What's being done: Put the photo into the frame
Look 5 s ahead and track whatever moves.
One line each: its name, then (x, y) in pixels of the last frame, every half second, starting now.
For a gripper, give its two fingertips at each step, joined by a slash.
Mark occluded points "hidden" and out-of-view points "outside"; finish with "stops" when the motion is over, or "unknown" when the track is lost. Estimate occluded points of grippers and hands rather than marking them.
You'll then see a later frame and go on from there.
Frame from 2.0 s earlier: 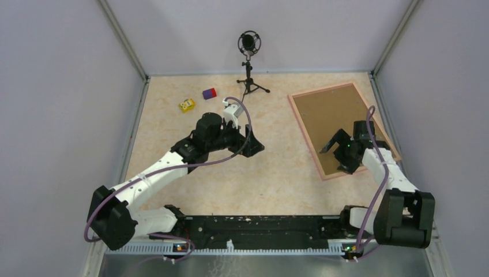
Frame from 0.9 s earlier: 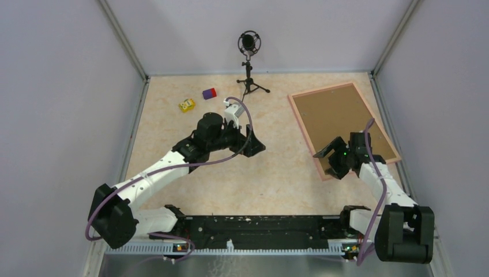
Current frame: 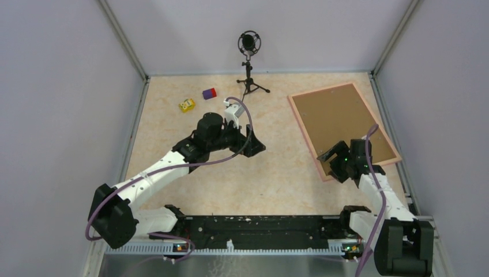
wooden picture frame: (342, 129) (342, 129) (342, 129) (322, 140) (300, 143) (283, 143) (280, 143) (274, 143) (271, 149) stops
robot's left gripper: (250, 141)/(265, 147) (250, 141)/(265, 147) (249, 141)/(264, 147) (238, 139)/(256, 143) (218, 143)/(233, 138) (238, 147)/(253, 144) (236, 141)/(251, 139) (232, 126)/(246, 125) stops
robot's right gripper: (319, 158)/(329, 172) (312, 144)/(329, 150) (306, 142)/(317, 141) (292, 145)/(292, 145) (233, 146)/(248, 147) (313, 122)/(332, 129) (318, 142)/(323, 144) (308, 148)/(309, 148) (309, 154)/(310, 154) stops

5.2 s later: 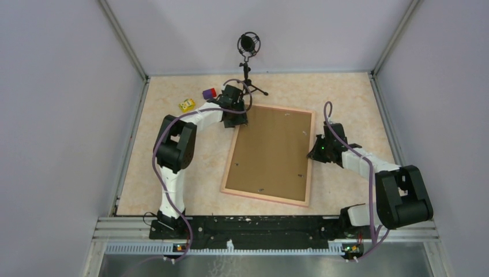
robot's left gripper: (235, 126)/(246, 123) (236, 126)/(247, 124) (237, 125)/(242, 124) (237, 124)/(241, 124) (220, 151)/(238, 147) (228, 172)/(241, 163) (221, 169)/(236, 160) (225, 171)/(234, 166) (222, 169)/(231, 166) (224, 170)/(236, 168) (223, 172)/(236, 170)

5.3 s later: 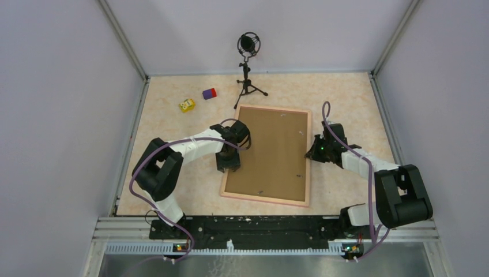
wooden picture frame: (270, 154) (270, 154) (269, 153) (271, 154) (274, 156) (274, 156) (269, 161) (265, 164) stops
robot's left gripper: (224, 171)/(233, 170) (224, 170)/(228, 169) (224, 168)/(227, 168) (220, 155)/(227, 156) (212, 146)/(233, 144) (223, 193)/(241, 185) (214, 170)/(232, 163) (209, 154)/(227, 152) (210, 168)/(224, 166) (207, 169)/(219, 166) (208, 167)/(216, 166)
robot's right gripper: (307, 157)/(308, 157) (307, 157)/(308, 157) (306, 157)/(307, 157) (304, 172)/(306, 172) (290, 138)/(310, 142) (289, 112)/(306, 113) (308, 138)/(313, 139) (311, 155)/(316, 157) (310, 152)/(313, 153) stops

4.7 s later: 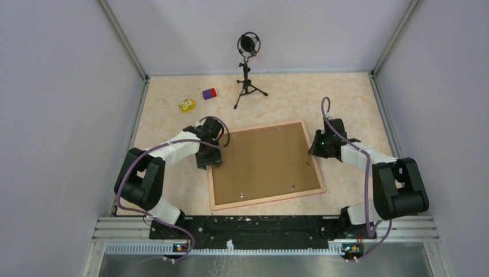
wooden picture frame: (264, 163) (264, 163) (261, 161) (261, 161) (261, 161) (260, 160) (260, 158) (259, 155) (256, 156) (240, 166) (254, 166)
robot's left gripper: (207, 169)/(218, 166) (208, 167)/(212, 167) (208, 163)/(210, 162) (202, 151)/(221, 148) (225, 180)/(244, 183) (235, 202)/(252, 202) (233, 190)/(252, 188) (229, 188)/(245, 185) (221, 188)/(239, 184) (205, 194)/(222, 186) (215, 181)/(234, 176)
robot's right gripper: (310, 152)/(313, 152) (310, 152)/(313, 152) (309, 151)/(312, 152) (307, 159)/(318, 162) (264, 114)/(280, 109) (266, 129)/(275, 124) (285, 135)/(285, 135) (285, 143)/(297, 141) (273, 125)/(277, 124) (269, 146)/(271, 145) (292, 157)/(294, 157)

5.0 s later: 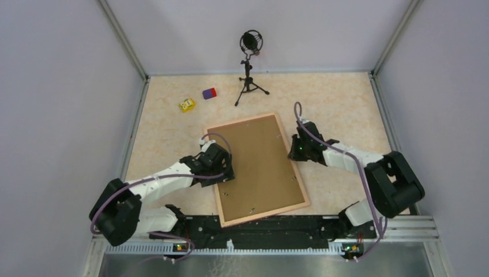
wooden picture frame: (253, 166) (267, 161) (266, 161) (266, 161) (265, 161) (265, 161) (265, 161) (265, 161) (265, 161) (268, 160) (262, 152)
robot's left gripper: (214, 182)/(233, 177) (219, 149)/(239, 147) (227, 137)/(244, 134) (225, 142)/(241, 136) (223, 141)/(238, 134) (226, 139)/(233, 137) (227, 137)/(231, 136) (219, 142)/(232, 140) (221, 160)/(236, 158) (233, 139)/(250, 139) (221, 173)/(238, 170)
robot's right gripper: (291, 157)/(293, 157) (304, 162)/(311, 163) (302, 157)/(306, 158) (303, 157)/(306, 157) (303, 157)/(306, 157) (303, 157)/(306, 157) (303, 157)/(305, 157) (303, 157)/(305, 157) (303, 157)/(305, 157) (307, 159)/(309, 160) (299, 157)/(301, 159)

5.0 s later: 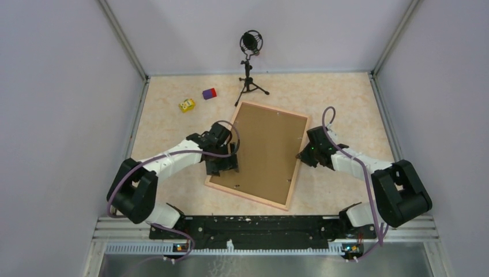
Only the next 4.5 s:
robot's left gripper: (220, 174)/(238, 170) (212, 163)/(229, 159) (214, 163)/(225, 163) (212, 163)/(226, 162) (215, 162)/(225, 161) (215, 160)/(220, 160) (216, 156)/(230, 152) (209, 174)/(227, 165) (220, 195)/(234, 180) (222, 179)/(236, 167)
robot's right gripper: (299, 157)/(301, 159) (300, 158)/(302, 159) (300, 158)/(302, 159) (300, 158)/(302, 160) (301, 158)/(303, 160) (301, 158)/(303, 160) (304, 162)/(306, 163) (295, 144)/(316, 148) (283, 111)/(300, 108) (297, 127)/(305, 127)

